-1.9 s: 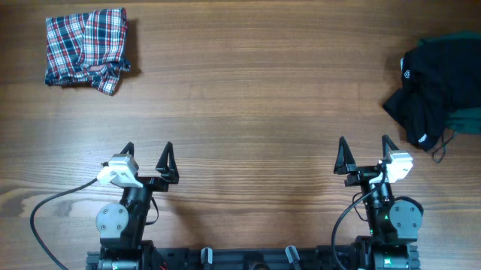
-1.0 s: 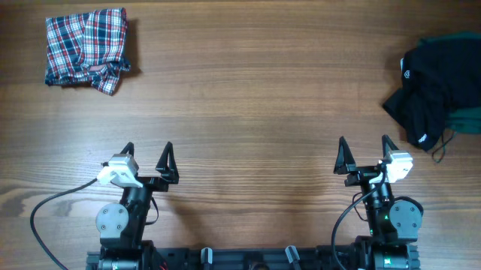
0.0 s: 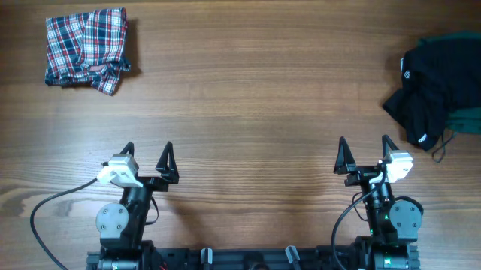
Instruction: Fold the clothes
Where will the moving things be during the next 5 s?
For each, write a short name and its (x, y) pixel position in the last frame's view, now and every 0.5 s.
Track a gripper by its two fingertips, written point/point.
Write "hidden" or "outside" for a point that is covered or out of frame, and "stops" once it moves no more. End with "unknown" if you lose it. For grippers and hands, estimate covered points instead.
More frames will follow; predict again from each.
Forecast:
black shirt: (440, 86) (440, 86) (440, 86) (440, 86) (440, 86) (440, 86) (440, 86) (440, 80) (416, 63) (347, 65) (257, 73)
robot's right gripper: (344, 138)/(383, 136) (345, 136)/(379, 131) (357, 117)/(403, 111) (396, 53)/(439, 60) (421, 56)/(460, 66) (413, 84)/(449, 84) (425, 84)/(447, 84) (443, 69)/(444, 69) (439, 27)/(440, 27) (352, 32)/(353, 32) (257, 50)/(258, 50)

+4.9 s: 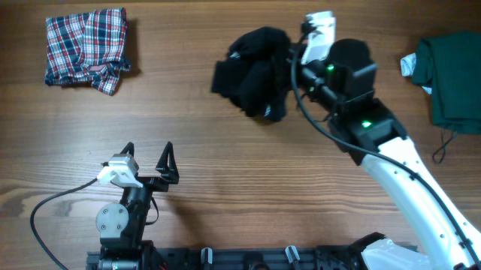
black shirt: (258, 73) (256, 77) (269, 74) (324, 63) (313, 76) (287, 89) stops
robot's left gripper: (132, 144)/(168, 143) (132, 144)/(168, 143) (132, 144)/(168, 143) (132, 144)/(168, 143) (132, 144)/(168, 143) (132, 144)/(168, 143) (132, 143)/(168, 143) (169, 144)/(198, 155) (207, 106)/(234, 114) (218, 93)/(245, 95) (223, 86)/(250, 88)
robot's right gripper: (268, 46)/(268, 46) (249, 55)/(250, 55) (290, 43)/(292, 43) (357, 28)/(359, 29) (285, 43)/(299, 45) (251, 55)/(285, 57) (322, 60)/(357, 72) (332, 64)/(369, 74) (357, 67)/(392, 81) (365, 72)/(398, 89) (362, 79)/(394, 95)

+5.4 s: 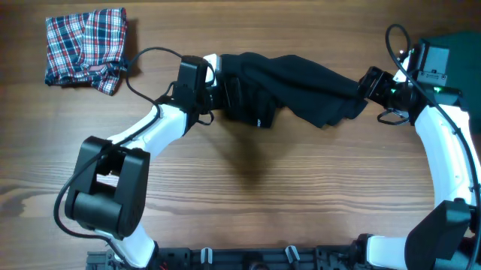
black shirt: (287, 89) (289, 89) (290, 89) (289, 88) (286, 88) (260, 101) (256, 102) (254, 102) stops
robot's left gripper: (220, 93)/(248, 89) (232, 93)/(256, 87) (241, 95)/(250, 93) (245, 89)/(245, 89) (243, 79)/(243, 79) (235, 64)/(235, 64) (233, 65)/(234, 65) (232, 66)/(233, 66) (236, 68)/(236, 68) (235, 74)/(236, 74) (234, 76)/(237, 76)
robot's right gripper: (361, 83)/(393, 99) (360, 83)/(393, 99) (359, 88)/(389, 104) (358, 98)/(382, 112) (352, 96)/(376, 112) (335, 100)/(361, 118) (300, 110)/(314, 128) (264, 115)/(278, 140) (258, 99)/(269, 123) (274, 104)/(274, 104) (270, 87)/(289, 103)

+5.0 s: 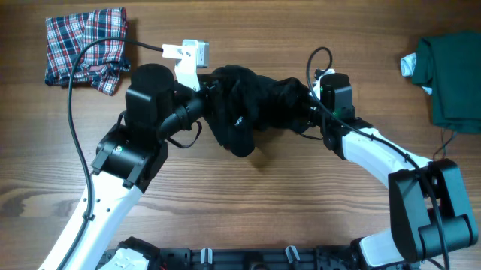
black shirt: (253, 105) (251, 106) (249, 107) (248, 108) (249, 108) (252, 112) (253, 116) stops
robot's left gripper: (234, 75)/(237, 76) (234, 75)/(237, 76) (234, 73)/(237, 74) (237, 76)/(239, 76) (237, 77)/(240, 77) (223, 82)/(237, 85) (213, 117)/(246, 114) (213, 118)/(246, 115) (213, 121)/(246, 117) (216, 140)/(250, 135) (219, 138)/(252, 132)
robot's right gripper: (272, 86)/(290, 103) (274, 121)/(301, 116) (264, 127)/(292, 109) (276, 113)/(279, 111) (284, 106)/(284, 106) (315, 80)/(315, 80) (271, 105)/(298, 115) (274, 98)/(297, 115) (282, 98)/(283, 99) (282, 96)/(282, 96) (288, 94)/(288, 95)

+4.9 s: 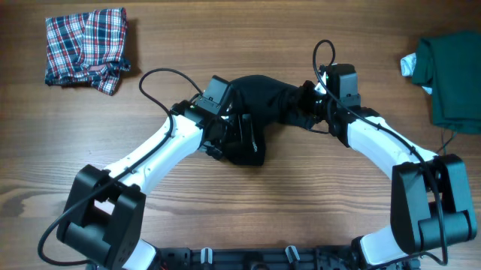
black shirt: (255, 116) (255, 116) (255, 116) (255, 116) (258, 115) (255, 106) (233, 118) (217, 128) (218, 128) (218, 131) (219, 133)
robot's left gripper: (218, 140)/(251, 134) (223, 133)/(256, 127) (226, 129)/(259, 123) (243, 128)/(243, 128) (245, 117)/(245, 117) (221, 87)/(221, 87) (164, 79)/(164, 79) (159, 79)/(159, 79) (162, 78)/(162, 77) (156, 75)/(162, 74) (158, 90)/(175, 86)
robot's right gripper: (288, 94)/(288, 94) (288, 95)/(288, 95) (288, 95)/(288, 95) (288, 95)/(288, 95) (300, 84)/(300, 84) (335, 60)/(335, 60) (399, 66)/(399, 66) (365, 88)/(373, 96) (257, 132)/(269, 141) (226, 135)/(243, 150) (235, 144)/(256, 161)

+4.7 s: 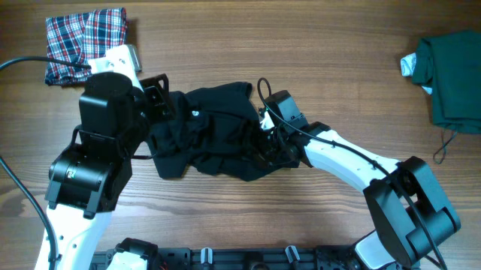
black shirt: (219, 133) (219, 133) (219, 133) (219, 133) (229, 117) (268, 94) (297, 86) (309, 86) (314, 84) (318, 81) (319, 80)
robot's left gripper: (154, 80)/(163, 77) (162, 91)/(179, 87) (162, 92)/(179, 87) (161, 93)/(180, 88) (160, 94)/(180, 88) (159, 99)/(181, 94) (178, 120)/(208, 116) (208, 144)/(243, 143) (219, 144)/(253, 144) (223, 143)/(256, 145) (231, 143)/(262, 148)
robot's right gripper: (226, 141)/(244, 156) (237, 141)/(259, 158) (235, 141)/(249, 153) (239, 142)/(239, 142) (276, 54)/(276, 54) outside outside outside outside outside outside

